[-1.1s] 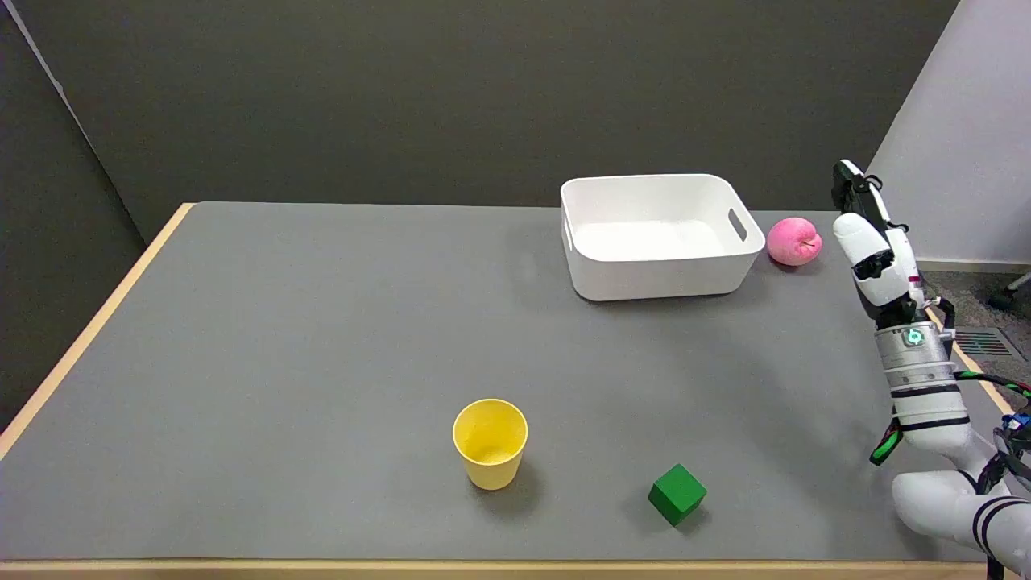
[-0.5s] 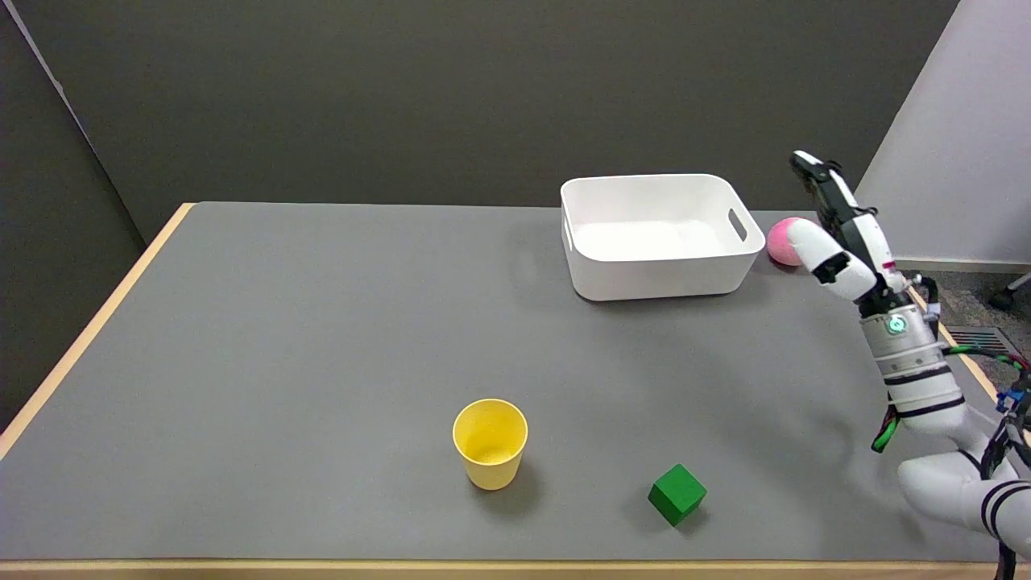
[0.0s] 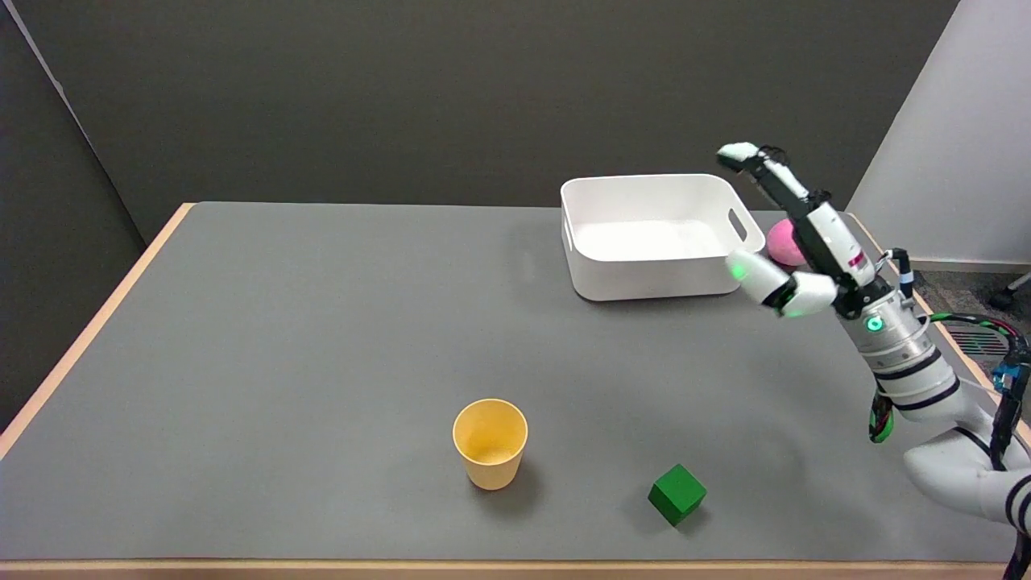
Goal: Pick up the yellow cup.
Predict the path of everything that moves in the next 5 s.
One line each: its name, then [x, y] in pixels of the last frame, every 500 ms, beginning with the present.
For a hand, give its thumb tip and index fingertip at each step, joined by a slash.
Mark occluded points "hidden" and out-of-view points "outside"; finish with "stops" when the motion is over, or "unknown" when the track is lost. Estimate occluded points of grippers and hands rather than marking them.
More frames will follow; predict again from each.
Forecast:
white robot hand: [731, 259]/[720, 155] [656, 361]/[618, 277] [583, 448]/[518, 367] [546, 470]/[473, 385] [518, 477]/[442, 386] [501, 481]/[427, 389] [502, 479]/[435, 394] [506, 471]/[438, 397] [510, 464]/[442, 397] [513, 461]/[447, 396] [514, 463]/[458, 390]

